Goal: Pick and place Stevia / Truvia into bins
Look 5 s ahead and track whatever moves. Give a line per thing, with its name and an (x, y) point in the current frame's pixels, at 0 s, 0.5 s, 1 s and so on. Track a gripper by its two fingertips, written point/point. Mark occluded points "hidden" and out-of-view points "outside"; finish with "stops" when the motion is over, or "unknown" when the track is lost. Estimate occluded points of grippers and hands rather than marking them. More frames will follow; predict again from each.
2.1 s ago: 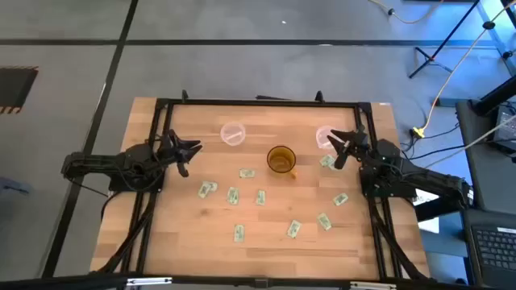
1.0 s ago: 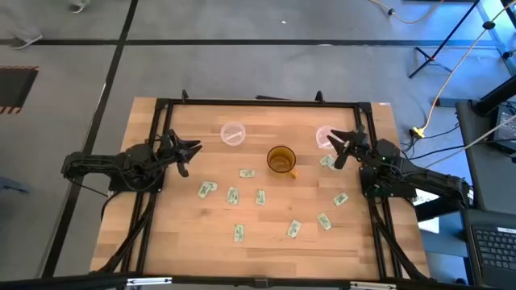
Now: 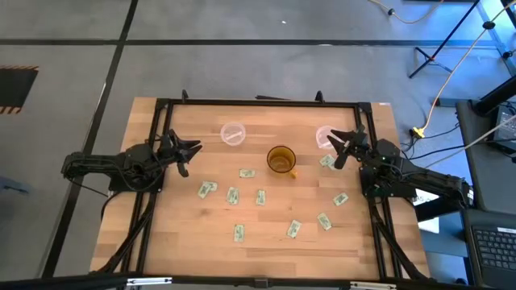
robot's right gripper: (327, 136)/(331, 131) (327, 136)/(331, 131) (327, 136)/(331, 131) (327, 136)/(331, 131) (327, 136)/(331, 131) (327, 136)/(331, 131) (327, 136)/(331, 131) (327, 136)/(330, 131) (326, 138)/(329, 133) (323, 144)/(326, 139) (322, 164)/(326, 160)

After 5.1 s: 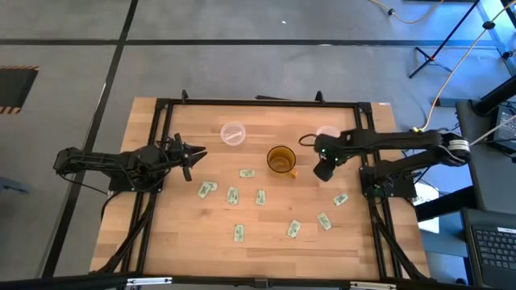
robot's right gripper: (323, 167)/(327, 162) (320, 166)/(323, 162) (321, 165)/(323, 163) (323, 166)/(324, 164) (323, 164)/(324, 164) (319, 157)/(319, 157) (327, 142)/(327, 142) (327, 142)/(327, 141) (325, 142)/(326, 141) (331, 147)/(336, 143) (333, 168)/(337, 164)

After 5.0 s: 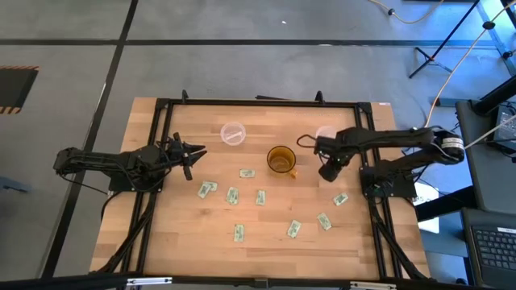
robot's right gripper: (333, 168)/(337, 164) (330, 174)/(334, 170) (331, 170)/(334, 167) (335, 169)/(335, 168) (329, 166)/(329, 166) (328, 163)/(329, 163) (325, 168)/(329, 162) (328, 168)/(332, 164) (329, 169)/(332, 166) (329, 167)/(329, 167) (312, 160)/(312, 159)

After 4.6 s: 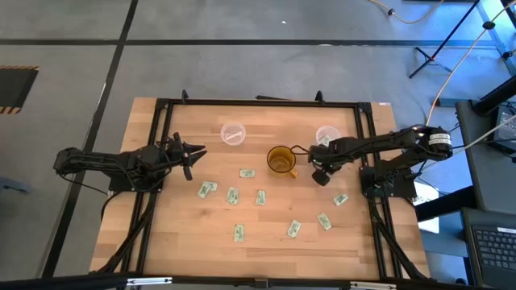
robot's right gripper: (327, 168)/(327, 168) (313, 155)/(313, 155) (325, 138)/(325, 138) (326, 138)/(326, 138) (327, 141)/(330, 138) (336, 168)/(339, 165) (334, 195)/(337, 192) (335, 206)/(339, 202) (340, 203)/(342, 201) (326, 195)/(327, 195) (328, 158)/(328, 158)

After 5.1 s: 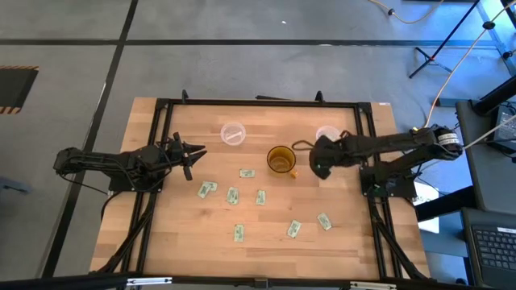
robot's right gripper: (328, 152)/(328, 152) (330, 136)/(330, 136) (331, 139)/(331, 139) (329, 139)/(330, 138) (328, 141)/(328, 140) (326, 142)/(330, 139) (310, 168)/(312, 163) (318, 206)/(319, 200) (321, 216)/(322, 210) (323, 216)/(323, 212) (321, 212)/(321, 212)

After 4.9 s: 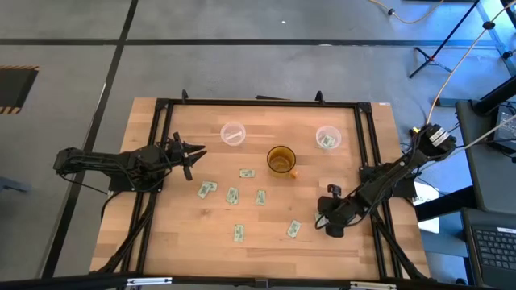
green sweetener packet: (322, 220) (318, 215) hidden hidden hidden hidden (331, 142) hidden hidden hidden hidden
robot's left gripper: (206, 147)/(207, 151) (206, 147)/(207, 151) (206, 147)/(207, 151) (206, 148)/(207, 152) (206, 148)/(207, 152) (206, 148)/(207, 152) (206, 147)/(207, 151) (208, 151)/(209, 156) (219, 162)/(219, 167) (211, 181)/(212, 186) (205, 186)/(205, 190)
robot's right gripper: (322, 213)/(322, 212) (316, 208)/(316, 208) (330, 156)/(330, 156) (329, 139)/(329, 139) (331, 132)/(331, 132) (332, 136)/(332, 136) (328, 134)/(333, 131) (311, 144)/(314, 140) (308, 151)/(311, 146) stops

